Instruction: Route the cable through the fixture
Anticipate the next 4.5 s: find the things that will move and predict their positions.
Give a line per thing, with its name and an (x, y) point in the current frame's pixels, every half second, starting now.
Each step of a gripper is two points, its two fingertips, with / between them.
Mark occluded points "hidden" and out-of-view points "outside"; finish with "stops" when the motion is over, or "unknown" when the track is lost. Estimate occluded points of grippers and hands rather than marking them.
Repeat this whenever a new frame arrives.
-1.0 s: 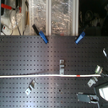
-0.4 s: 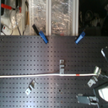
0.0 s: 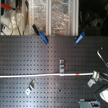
white cable with red band: (52, 75) (51, 74) (49, 73) (49, 73) (49, 73) (48, 73) (48, 73) (48, 73) (49, 73) (49, 74)
robot's right gripper: (106, 79)/(106, 78) (100, 76)/(101, 75) (94, 71)/(95, 71) (94, 70)/(95, 70) (93, 68)/(94, 68) (92, 66)/(93, 65) (92, 65)/(93, 64) (92, 64)/(93, 63) (88, 62)/(88, 62) (87, 62)/(88, 62)

